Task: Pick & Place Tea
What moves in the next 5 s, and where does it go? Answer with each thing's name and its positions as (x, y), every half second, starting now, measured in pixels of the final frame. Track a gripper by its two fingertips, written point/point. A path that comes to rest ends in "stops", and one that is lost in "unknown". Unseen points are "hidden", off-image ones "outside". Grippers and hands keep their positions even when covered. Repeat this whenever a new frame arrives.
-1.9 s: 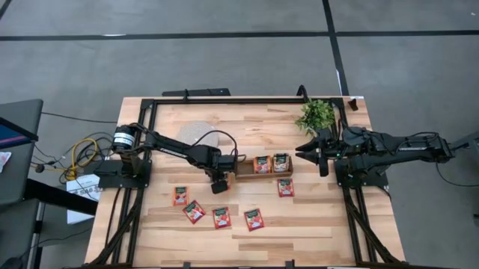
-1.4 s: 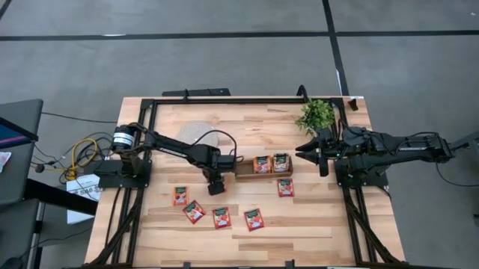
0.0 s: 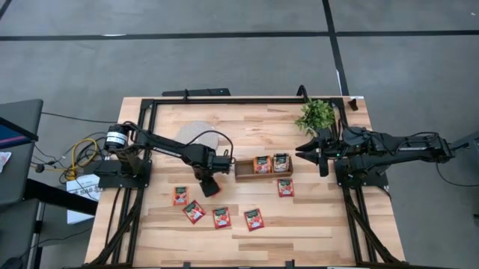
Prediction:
orange tea bag: (213, 187) (213, 187) (213, 187) hidden hidden hidden (242, 158) (252, 162) (257, 164) stops
robot's left gripper: (204, 178)/(207, 185) (203, 178)/(207, 184) (205, 179)/(208, 184) (208, 182)/(208, 182) (209, 180)/(209, 180) (213, 170)/(213, 170) (232, 156)/(232, 156) (251, 158)/(251, 158) (256, 158)/(256, 158) stops
robot's right gripper: (295, 154)/(295, 150) (295, 154)/(295, 150) (295, 154)/(295, 150) (295, 154)/(295, 150) (295, 154)/(295, 150) (293, 154)/(294, 150) (277, 155)/(278, 150) (268, 156)/(270, 147) (265, 156)/(266, 147) (261, 159)/(262, 151) (260, 159)/(261, 152)

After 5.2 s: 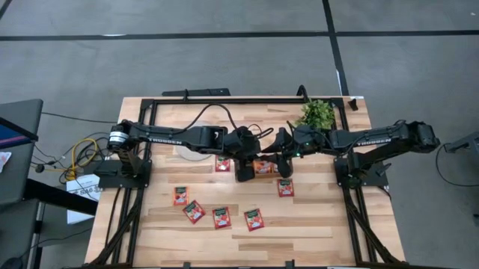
robot's left gripper: (259, 158)/(259, 158) (259, 157)/(259, 157) (258, 153)/(259, 153) (246, 141)/(248, 148) (220, 146)/(222, 153) (212, 151)/(215, 157) (209, 153)/(213, 160) stops

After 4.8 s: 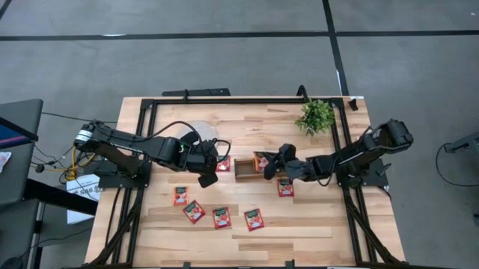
robot's right gripper: (262, 153)/(262, 153) (263, 152)/(263, 152) (263, 153)/(263, 153) (261, 154)/(264, 152) (261, 152)/(265, 149) (262, 165)/(262, 165) (263, 166)/(263, 166) (261, 170)/(261, 170) (262, 171)/(262, 171) (263, 166)/(263, 166) (284, 158)/(284, 158)

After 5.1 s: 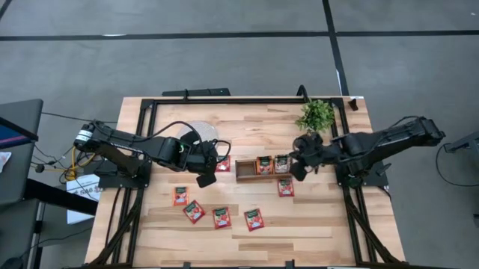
orange tea bag: (180, 196) (180, 196) hidden hidden hidden hidden (184, 194) (207, 180) (239, 162) (261, 163) (260, 159)
robot's left gripper: (209, 154)/(212, 161) (191, 171)/(193, 177) (181, 184)/(182, 191) (182, 186)/(183, 192) (178, 186)/(179, 192) (180, 190)/(180, 190) (181, 188)/(181, 188) (206, 171)/(206, 171) (240, 153)/(240, 153) (259, 154)/(259, 154) (258, 147)/(258, 147)
robot's right gripper: (288, 155)/(288, 155) (297, 156)/(297, 156) (302, 154)/(302, 154) (305, 153)/(305, 153) (304, 154)/(304, 154) (304, 154)/(304, 154) (304, 154)/(304, 154) (303, 150)/(303, 150) (285, 158)/(285, 157) (271, 155)/(272, 150) (261, 155)/(262, 149)

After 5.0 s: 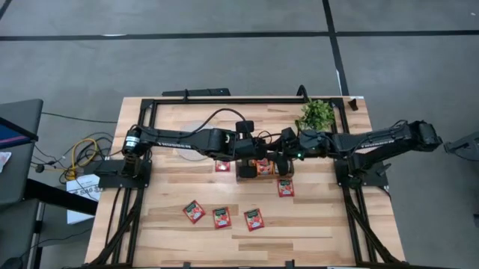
robot's left gripper: (258, 147)/(258, 147) (258, 149)/(258, 149) (258, 149)/(258, 149) (255, 145)/(255, 151) (226, 139)/(228, 148) (220, 151)/(222, 160) (198, 158)/(202, 166) stops
robot's right gripper: (261, 155)/(262, 149) (259, 152)/(260, 148) (260, 150)/(260, 150) (260, 148)/(260, 148) (264, 155)/(264, 154) (269, 158)/(269, 158) (263, 160)/(263, 160) (262, 156)/(262, 156) (262, 157)/(262, 156) (261, 158)/(263, 155) (276, 180)/(277, 177)

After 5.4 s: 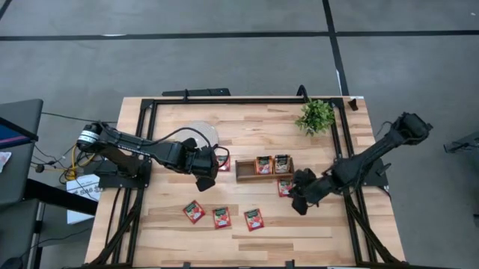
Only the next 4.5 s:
red tea bag: (285, 188) (285, 193) (287, 203) (287, 203) (287, 203) (288, 202) (290, 202) hidden hidden (282, 194)
robot's left gripper: (204, 160)/(208, 168) (205, 160)/(208, 168) (205, 160)/(209, 168) (206, 162)/(209, 170) (207, 164)/(210, 173) (209, 165)/(213, 174) (209, 165)/(212, 174) (209, 165)/(212, 174) (209, 165)/(212, 174) (214, 166)/(216, 175)
robot's right gripper: (287, 196)/(288, 193) (285, 194)/(287, 192) (288, 210)/(290, 208) (296, 203)/(299, 201) (289, 199)/(298, 195) (289, 201)/(296, 198) (296, 200)/(302, 198) (302, 200)/(304, 199) (305, 199)/(305, 199) (291, 196)/(291, 196)

